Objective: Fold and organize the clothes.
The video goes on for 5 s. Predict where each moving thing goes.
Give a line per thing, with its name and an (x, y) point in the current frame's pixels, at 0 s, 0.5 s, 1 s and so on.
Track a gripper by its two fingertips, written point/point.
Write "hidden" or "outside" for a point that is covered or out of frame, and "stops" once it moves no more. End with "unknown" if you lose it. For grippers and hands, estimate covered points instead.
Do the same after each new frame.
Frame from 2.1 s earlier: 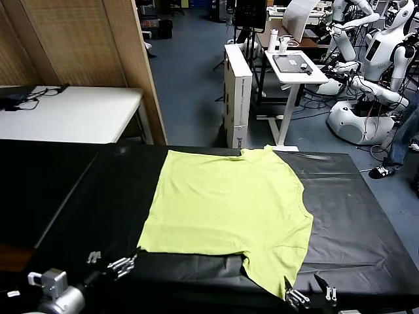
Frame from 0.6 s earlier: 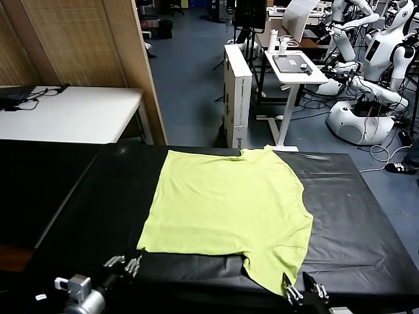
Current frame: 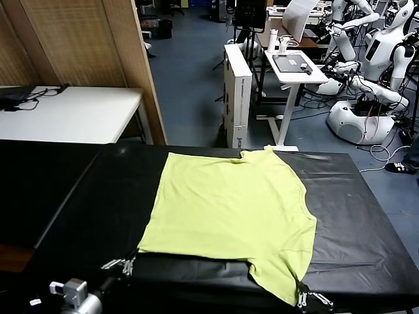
lime green t-shirt: (236, 213) (234, 215) (232, 205) (229, 198) (231, 196) (231, 196) (231, 197) (231, 197) (231, 198) (229, 208) (227, 215)
robot's left gripper: (137, 249)/(139, 249) (135, 239)/(137, 239) (136, 209)/(138, 209) (144, 204)/(146, 205) (149, 203)/(151, 203) (136, 207)/(159, 210) (139, 219)/(163, 221) (148, 222)/(158, 222) (146, 226)/(148, 226) (138, 239)/(140, 239) (131, 245)/(136, 246)
robot's right gripper: (297, 279)/(294, 279) (293, 237)/(291, 237) (293, 212)/(290, 212) (292, 198)/(289, 198) (295, 199)/(279, 201) (314, 218)/(288, 223) (315, 232)/(289, 238) (303, 235)/(301, 235) (309, 243)/(307, 243) (308, 254)/(306, 255) (316, 248)/(288, 256)

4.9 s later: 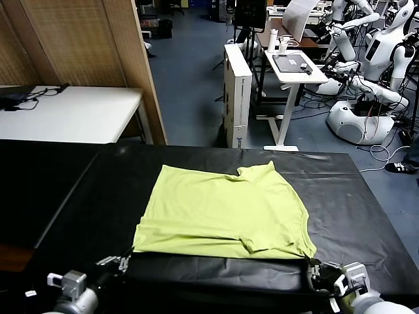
lime green t-shirt: (227, 215) (227, 217) (227, 217) (227, 217) (227, 217) (227, 217) (227, 217) (227, 216) (227, 216) (227, 220) (227, 228)
robot's left gripper: (134, 245)/(136, 245) (111, 238)/(138, 243) (132, 186)/(155, 185) (150, 166)/(169, 167) (152, 161)/(171, 161) (157, 165)/(176, 165) (159, 165)/(174, 166) (165, 164)/(173, 164) (164, 164)/(166, 164) (154, 176)/(156, 176) (148, 199)/(150, 199)
robot's right gripper: (316, 252)/(293, 259) (311, 204)/(284, 210) (290, 174)/(268, 179) (289, 167)/(268, 170) (292, 170)/(271, 172) (288, 171)/(273, 173) (282, 173)/(276, 173) (280, 170)/(278, 170) (284, 163)/(282, 164) (296, 181)/(294, 181) (303, 208)/(301, 209)

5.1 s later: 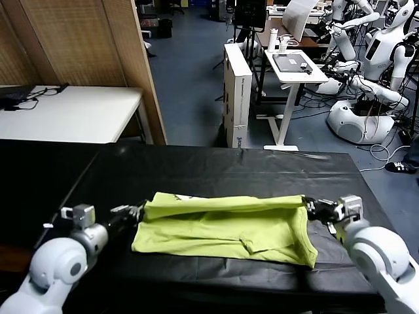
robot's left gripper: (147, 204)/(149, 205) (145, 221)/(147, 221) (128, 216)/(148, 218) (134, 197)/(157, 197) (146, 197)/(168, 197) (147, 199)/(168, 198) (155, 195)/(167, 195) (154, 193)/(156, 193) (151, 194)/(156, 194) (130, 202)/(152, 199) (139, 219)/(158, 215)
robot's right gripper: (302, 216)/(300, 217) (296, 231)/(292, 232) (309, 209)/(284, 213) (315, 199)/(291, 200) (315, 203)/(291, 203) (313, 206)/(291, 205) (301, 204)/(298, 204) (302, 202)/(300, 202) (309, 191)/(290, 191) (318, 184)/(292, 187) (321, 194)/(294, 198)

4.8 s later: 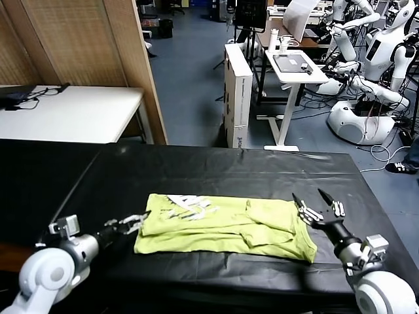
lime green t-shirt: (225, 226) (225, 226) (225, 226) (222, 226) (210, 227) (191, 229) (193, 228) (213, 225) (224, 228) (227, 229) (228, 229)
robot's left gripper: (135, 216)/(154, 211) (140, 224)/(159, 219) (142, 226)/(160, 221) (149, 226)/(157, 224) (149, 222)/(152, 222) (113, 220)/(116, 220) (138, 210)/(140, 210) (204, 206)/(206, 205) (244, 218)/(246, 218) (254, 223)/(256, 222) (258, 224)/(260, 224)
robot's right gripper: (321, 192)/(294, 196) (320, 194)/(293, 198) (319, 194)/(292, 198) (318, 194)/(291, 197) (319, 193)/(292, 196) (316, 196)/(290, 199) (319, 204)/(292, 205) (321, 210)/(293, 212) (319, 212)/(292, 215) (317, 213)/(290, 216) (316, 214)/(289, 216)

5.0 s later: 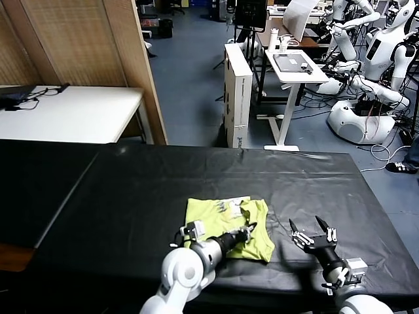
robot's left gripper: (258, 224)/(260, 224) (254, 223)/(269, 220) (214, 200)/(234, 199) (192, 205)/(214, 205) (191, 208)/(212, 209) (191, 213)/(213, 213) (189, 213)/(211, 213) (187, 213)/(208, 212) (184, 215)/(206, 215) (182, 218)/(204, 218) (182, 218)/(204, 218)
robot's right gripper: (316, 214)/(289, 216) (310, 217)/(283, 222) (264, 223)/(243, 246) (254, 235)/(239, 260) (246, 245)/(245, 248) (258, 243)/(256, 246) (274, 248)/(272, 250) (284, 225)/(262, 246) (272, 203)/(250, 218) (259, 189)/(239, 204) (275, 187)/(254, 201)

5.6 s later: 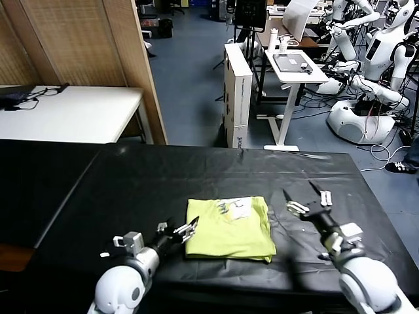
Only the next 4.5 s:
lime green t-shirt: (230, 228) (230, 228) (230, 228) (223, 228) (187, 228) (135, 220) (136, 215) (174, 219) (177, 220) (177, 220)
robot's left gripper: (179, 215)/(201, 216) (179, 215)/(200, 214) (181, 218)/(203, 216) (192, 219)/(198, 219) (178, 218)/(181, 218) (101, 200)/(104, 200) (143, 193)/(146, 192) (203, 204)/(206, 203) (191, 195)/(214, 195) (177, 196)/(201, 195)
robot's right gripper: (312, 179)/(285, 187) (322, 187)/(294, 194) (320, 187)/(291, 194) (318, 187)/(290, 194) (322, 187)/(293, 193) (312, 187)/(284, 193) (313, 192)/(285, 198) (291, 196)/(266, 204) (250, 212)/(228, 218) (218, 219)/(199, 222)

